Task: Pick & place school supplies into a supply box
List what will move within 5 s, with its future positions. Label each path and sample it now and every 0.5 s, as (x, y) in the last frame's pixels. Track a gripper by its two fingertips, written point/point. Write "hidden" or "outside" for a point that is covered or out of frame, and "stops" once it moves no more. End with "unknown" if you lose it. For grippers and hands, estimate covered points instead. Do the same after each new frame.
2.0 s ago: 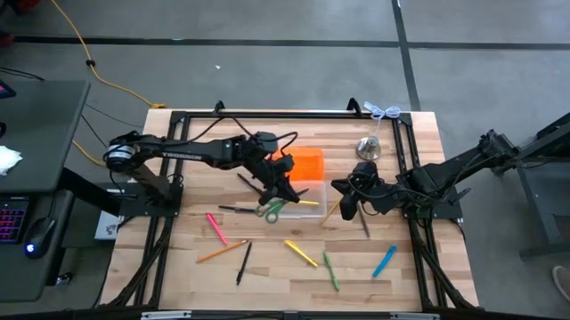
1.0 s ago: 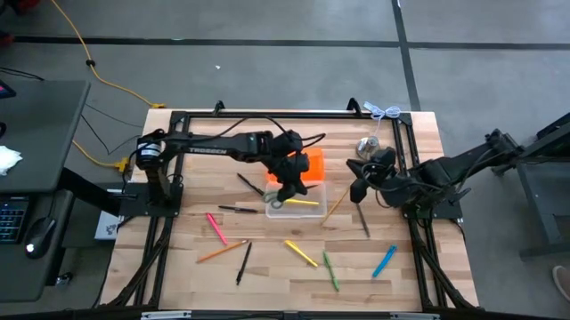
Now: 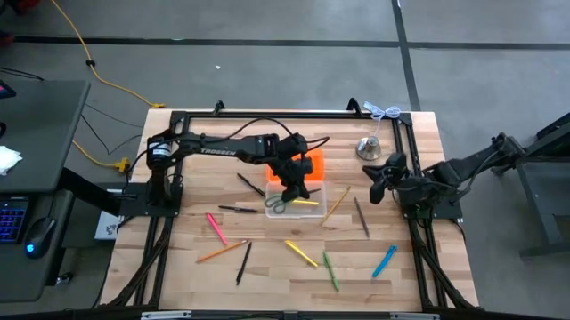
robot's right gripper: (362, 169)/(362, 168) (360, 177)/(360, 176) (358, 182)/(358, 182) (357, 187)/(357, 186) stops

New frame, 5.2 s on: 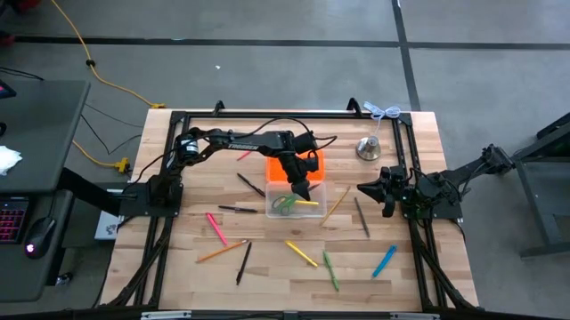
robot's left gripper: (307, 195)/(309, 201) (309, 195)/(311, 201) (311, 194)/(313, 200) (311, 191)/(313, 197) (312, 192)/(314, 202) (312, 186)/(315, 198) (313, 184)/(314, 197) (313, 187)/(314, 200) (312, 186)/(313, 199) (310, 183)/(311, 196) (307, 182)/(309, 195)

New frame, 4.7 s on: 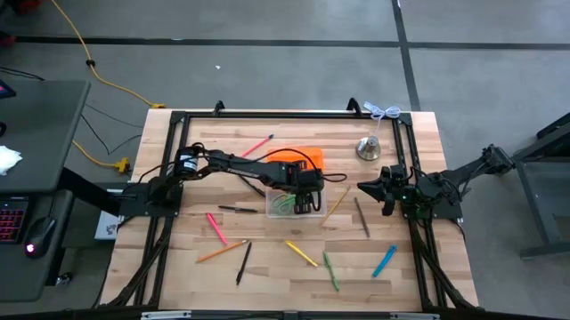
robot's left gripper: (308, 183)/(310, 196) (307, 182)/(309, 196) (308, 185)/(311, 198) (311, 180)/(314, 194) (289, 181)/(292, 194) (281, 172)/(284, 187) (265, 172)/(270, 185) (256, 158)/(262, 170) (251, 140)/(257, 151) stops

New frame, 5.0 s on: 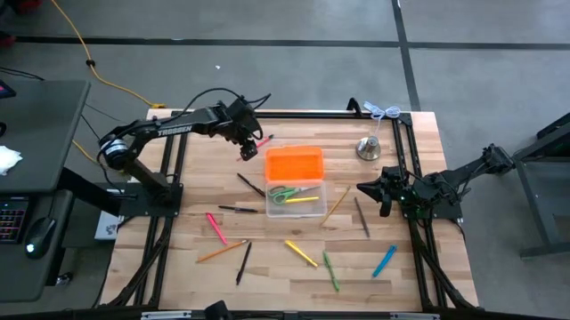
pink pencil with blue eraser: (255, 148) (255, 148) (255, 148) (255, 148) (255, 148) (255, 148) (256, 147) (256, 147) (255, 146) (251, 144) (244, 139)
robot's left gripper: (251, 137)/(256, 147) (254, 144)/(258, 155) (255, 139)/(260, 149) (249, 142)/(254, 151) (250, 142)/(255, 152) (253, 145)/(255, 150) (254, 146)/(255, 147) (254, 146)/(254, 147) (252, 146)/(253, 147) (248, 143)/(249, 144) (242, 139)/(243, 140)

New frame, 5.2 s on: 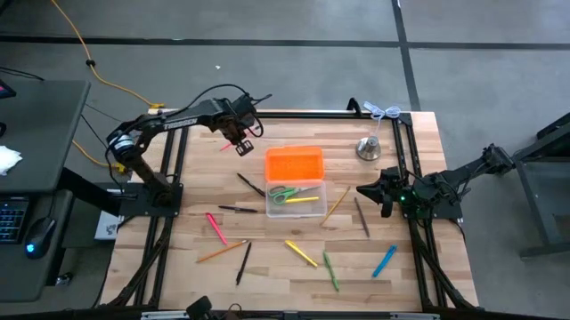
pink pencil with blue eraser: (240, 138) (237, 136) (240, 140) (251, 139) (261, 139) (263, 150) (266, 155) (273, 161) (279, 172) (288, 176) (295, 180)
robot's left gripper: (239, 137)/(240, 138) (236, 135)/(237, 137) (240, 139)/(241, 140) (255, 130)/(256, 132) (260, 137)/(260, 139) (262, 149)/(262, 151) (265, 153)/(266, 155) (272, 160)/(273, 162) (279, 169)/(279, 171) (287, 175)/(288, 177) (295, 180)/(296, 181)

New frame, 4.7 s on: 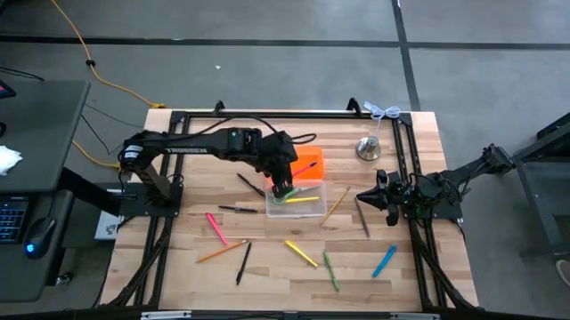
pink pencil with blue eraser: (292, 175) (297, 183) (301, 189) (302, 194) (301, 199) (300, 200) (299, 202) stops
robot's left gripper: (291, 176)/(291, 177) (297, 182)/(297, 184) (301, 189)/(301, 190) (301, 194)/(301, 195) (297, 200)/(298, 202) (299, 199)/(299, 201) (298, 204)/(299, 205) stops

